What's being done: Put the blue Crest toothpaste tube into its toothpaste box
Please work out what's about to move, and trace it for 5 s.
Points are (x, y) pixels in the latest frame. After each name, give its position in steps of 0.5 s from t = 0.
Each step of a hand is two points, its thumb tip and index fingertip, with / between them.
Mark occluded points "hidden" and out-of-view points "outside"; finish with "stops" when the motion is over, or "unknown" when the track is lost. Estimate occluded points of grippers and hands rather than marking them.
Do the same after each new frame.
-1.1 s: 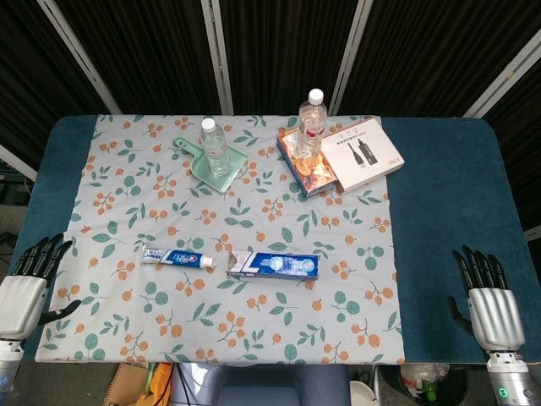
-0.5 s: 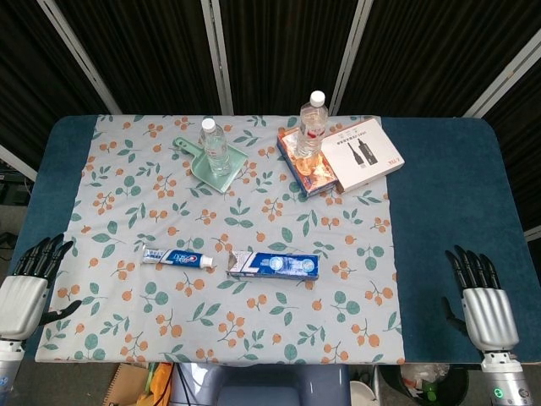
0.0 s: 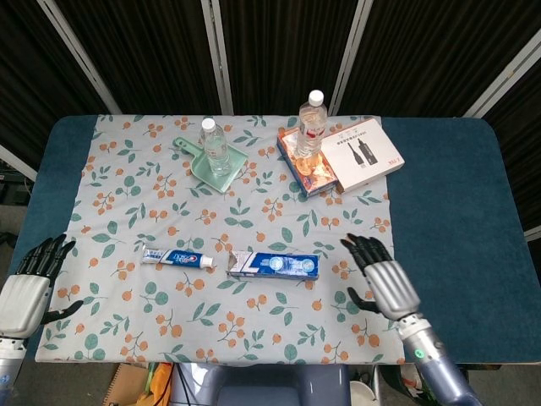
blue Crest toothpaste tube: (177, 257) (177, 257) (177, 257) (177, 257) (177, 257) (177, 257) (177, 257) (177, 257) (182, 244) (202, 225) (233, 213)
blue and white toothpaste box: (273, 265) (273, 265) (273, 265) (274, 269) (299, 267) (334, 259) (343, 259) (346, 255) (348, 254) (342, 257) (332, 262)
left robot hand: (83, 302)/(75, 242) (83, 303)/(74, 242) (84, 302)/(75, 241) (85, 302)/(75, 241) (96, 295)/(92, 239) (112, 285)/(117, 236) (138, 267)/(146, 232) (158, 267)/(166, 241) (165, 251)/(172, 233) (181, 226)/(192, 209) (208, 206)/(225, 193)
right robot hand: (348, 288)/(341, 240) (293, 291)/(278, 247) (278, 286)/(265, 245) (270, 285)/(262, 253) (294, 278)/(291, 252) (331, 270)/(330, 244) (340, 270)/(339, 243) (342, 267)/(343, 240) (343, 266)/(344, 238) (338, 269)/(338, 241) (329, 274)/(329, 246)

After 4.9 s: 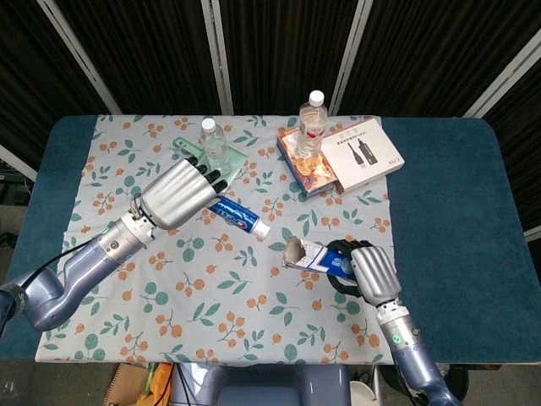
blue Crest toothpaste tube: (230, 211) (249, 225) (267, 230) (298, 236) (329, 233) (348, 220) hidden hidden hidden hidden hidden
blue and white toothpaste box: (331, 261) (336, 263) (340, 264) (346, 260) (357, 248) (377, 229) (379, 234) (360, 261) (341, 282) (334, 288) (334, 288)
left robot hand: (205, 204)/(222, 191) (227, 219)/(243, 206) (246, 224)/(263, 210) (281, 227)/(304, 220) (326, 211)/(365, 228) (381, 184)/(408, 200) (319, 192)/(345, 194) (165, 252)/(182, 218) (91, 286)/(97, 236) (82, 293)/(82, 239) (75, 293)/(68, 236)
right robot hand: (329, 274)/(328, 246) (332, 275)/(333, 247) (336, 276)/(336, 248) (342, 272)/(344, 244) (350, 264)/(354, 235) (371, 259)/(380, 222) (373, 260)/(384, 225) (355, 276)/(360, 247) (336, 294)/(334, 260) (350, 296)/(346, 251) (388, 288)/(385, 241)

